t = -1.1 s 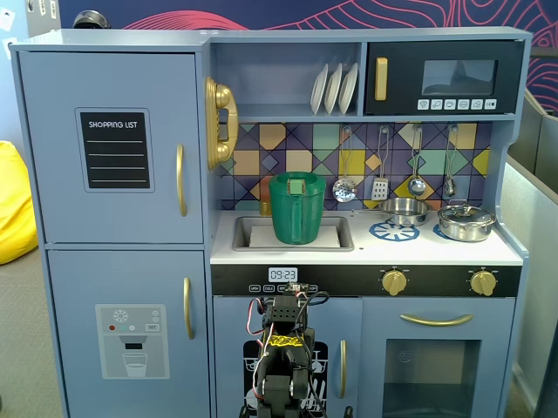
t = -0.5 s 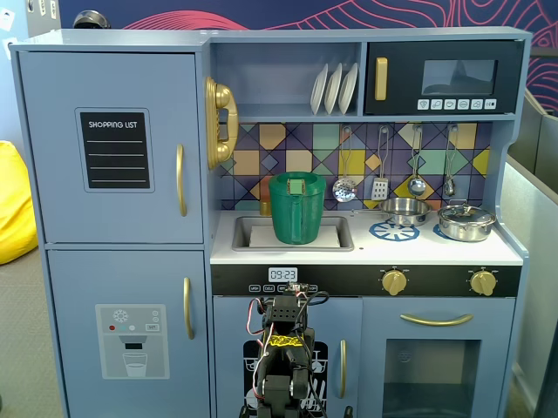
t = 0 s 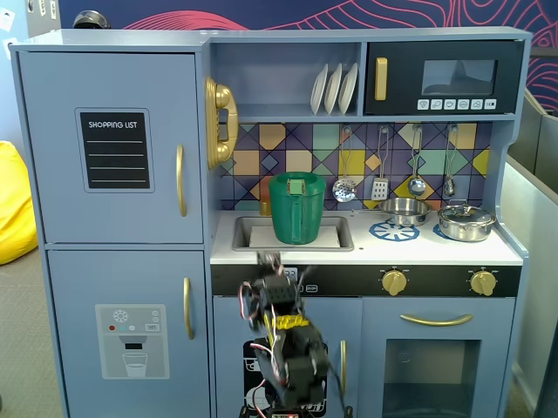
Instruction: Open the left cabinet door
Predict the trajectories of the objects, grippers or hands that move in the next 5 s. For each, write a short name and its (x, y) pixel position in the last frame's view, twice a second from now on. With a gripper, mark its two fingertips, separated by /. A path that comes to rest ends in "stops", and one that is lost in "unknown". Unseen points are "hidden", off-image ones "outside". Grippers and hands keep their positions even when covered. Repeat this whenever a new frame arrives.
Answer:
blue cabinet door with shopping list: (115, 148) (115, 148) (115, 148) (111, 154) (109, 155) (104, 157) (95, 161) (80, 166) (68, 169) stops
gripper: (268, 330)/(268, 330) (210, 219)/(198, 221) (191, 186)/(169, 192) (141, 193)/(123, 206) (151, 186)/(136, 198) (219, 177)/(204, 185) (192, 186)/(180, 193) (166, 196)/(156, 203) (291, 332)/(279, 331) (293, 380)/(285, 379) (292, 376)/(291, 376)

